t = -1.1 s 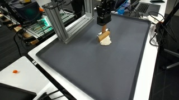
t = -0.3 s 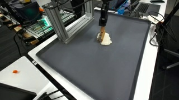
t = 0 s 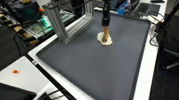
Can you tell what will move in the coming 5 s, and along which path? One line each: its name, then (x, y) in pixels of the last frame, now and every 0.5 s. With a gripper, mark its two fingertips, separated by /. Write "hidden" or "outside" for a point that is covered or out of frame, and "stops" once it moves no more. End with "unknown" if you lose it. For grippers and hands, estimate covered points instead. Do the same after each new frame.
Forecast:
wooden dough roller: (106, 34) (109, 34) (111, 34) (115, 29) (105, 20) (98, 13) (91, 7) (88, 5) (86, 4) (84, 5) (83, 5)
gripper: (106, 23)/(107, 20) (108, 23)/(109, 20) (109, 23)/(110, 20) (113, 18)/(115, 14) (103, 4)/(106, 1) outside outside outside outside outside outside

